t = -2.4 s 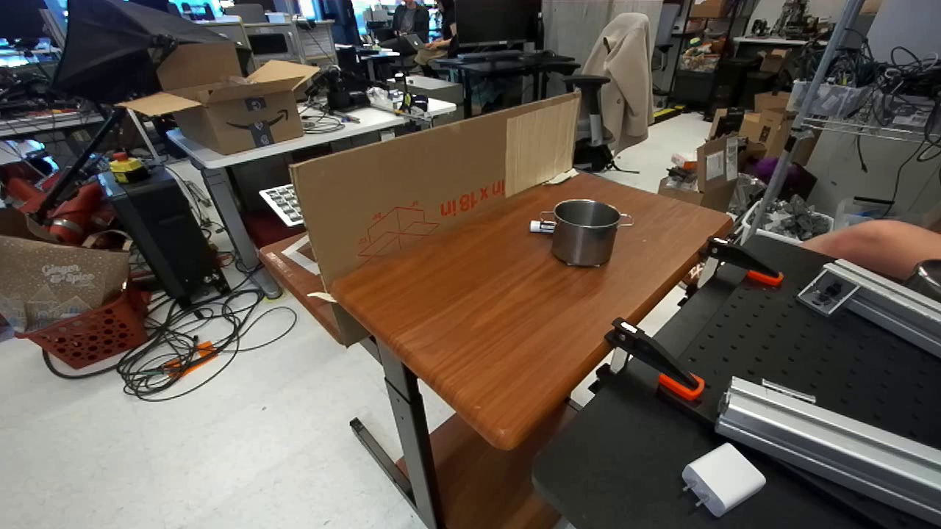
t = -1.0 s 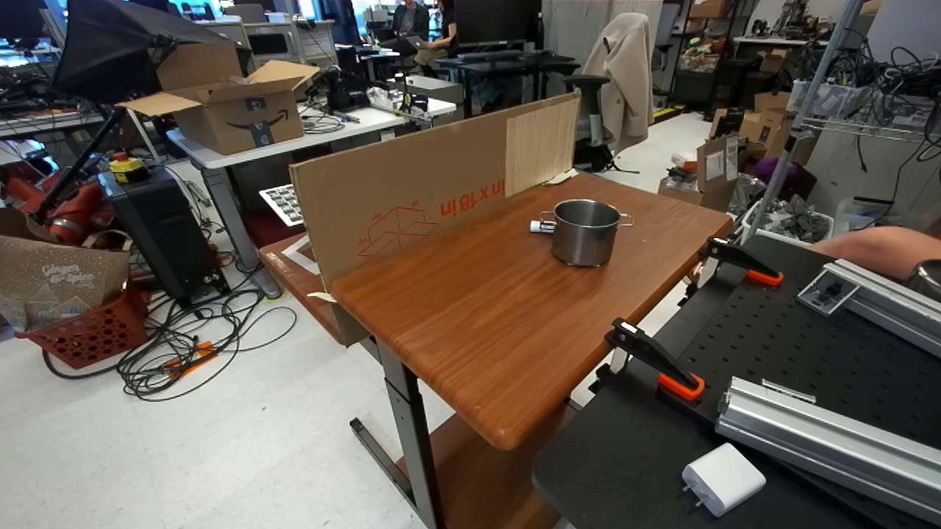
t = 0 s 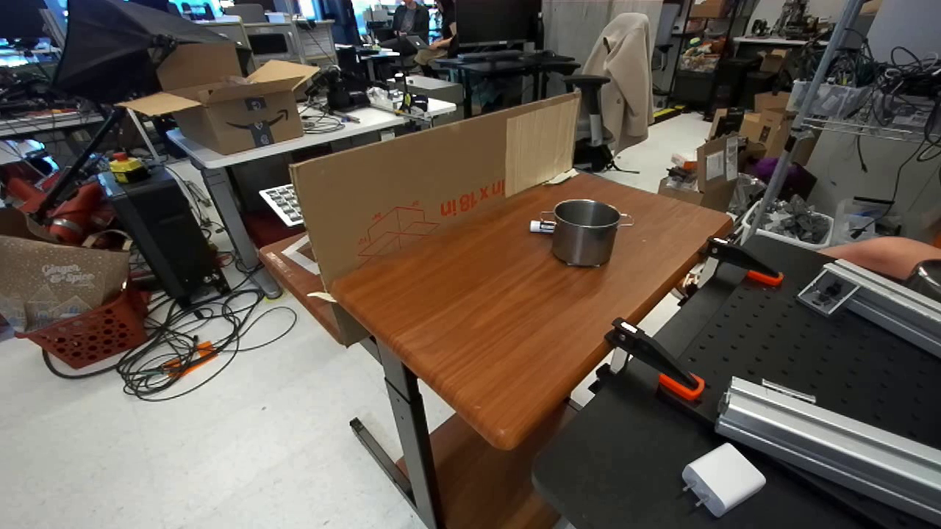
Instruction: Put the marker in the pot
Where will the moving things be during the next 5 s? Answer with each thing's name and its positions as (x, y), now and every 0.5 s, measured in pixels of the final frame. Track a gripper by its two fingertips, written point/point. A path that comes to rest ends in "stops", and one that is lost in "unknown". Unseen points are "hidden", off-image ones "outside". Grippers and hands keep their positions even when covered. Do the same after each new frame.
gripper: outside outside (656, 7)/(637, 25) (604, 68)/(591, 82) (562, 119)/(547, 133) (549, 158)/(532, 173) (549, 188)/(529, 204) (546, 211)/(524, 229) (546, 216)/(531, 229) (545, 219)/(540, 223) (546, 216)/(541, 221)

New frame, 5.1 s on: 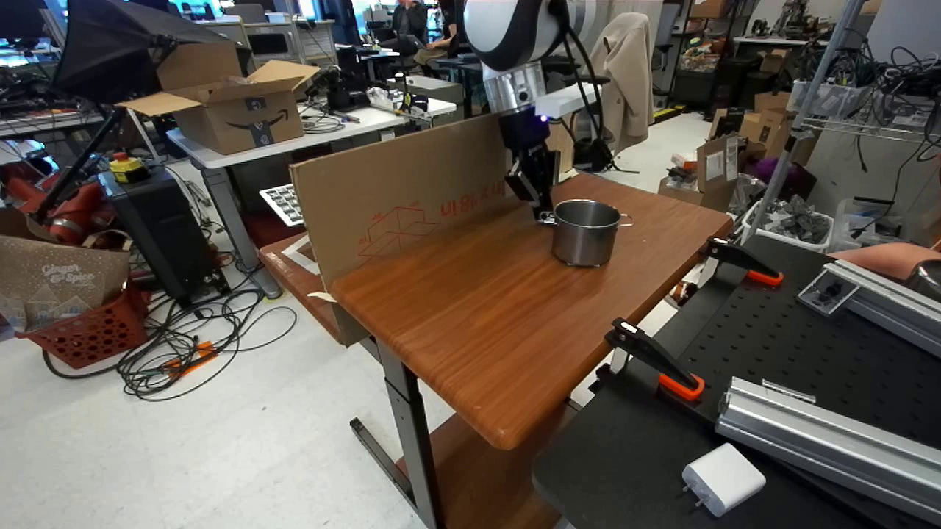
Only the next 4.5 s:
white marker with black cap: (569, 222) (578, 206) (586, 192) (580, 188) (574, 184) (569, 184) (570, 203) (574, 215) stops
gripper: (548, 214)/(543, 219) (559, 198)/(553, 202) (563, 173)/(557, 178) (570, 137)/(562, 141) (560, 140)/(551, 143) (548, 151)/(539, 155) (549, 174)/(540, 178) (549, 184)/(539, 189) (558, 175)/(527, 191) (562, 169)/(523, 189)

